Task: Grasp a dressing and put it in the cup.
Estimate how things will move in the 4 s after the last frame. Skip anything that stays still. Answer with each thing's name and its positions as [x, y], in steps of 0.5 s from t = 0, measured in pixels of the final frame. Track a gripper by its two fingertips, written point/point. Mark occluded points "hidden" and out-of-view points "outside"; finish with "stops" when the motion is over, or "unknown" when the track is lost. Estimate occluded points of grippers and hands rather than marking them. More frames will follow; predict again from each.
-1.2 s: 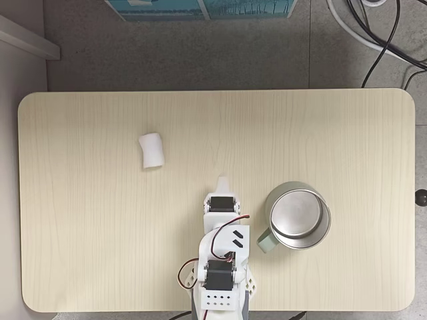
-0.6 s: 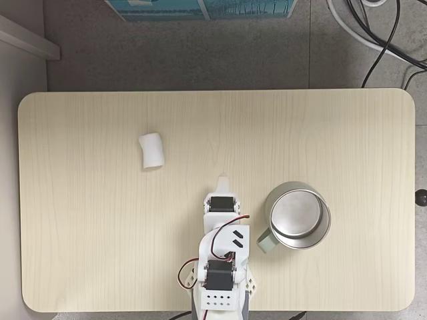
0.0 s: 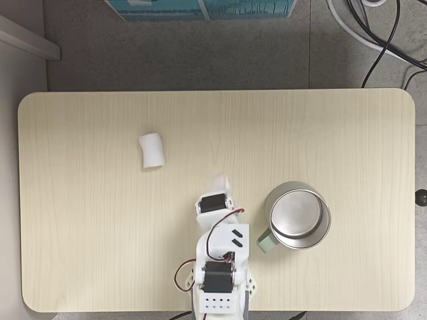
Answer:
white gauze roll: [151, 151] [151, 151] hidden hidden hidden hidden hidden hidden [294, 207]
white robot gripper: [222, 174]/[222, 177] [213, 147]/[192, 140] [187, 150]/[161, 147] [168, 144]/[144, 154] [162, 143]/[143, 154] [172, 150]/[156, 160] [219, 174]/[204, 182] [281, 205]/[270, 214] [308, 203]/[293, 225]

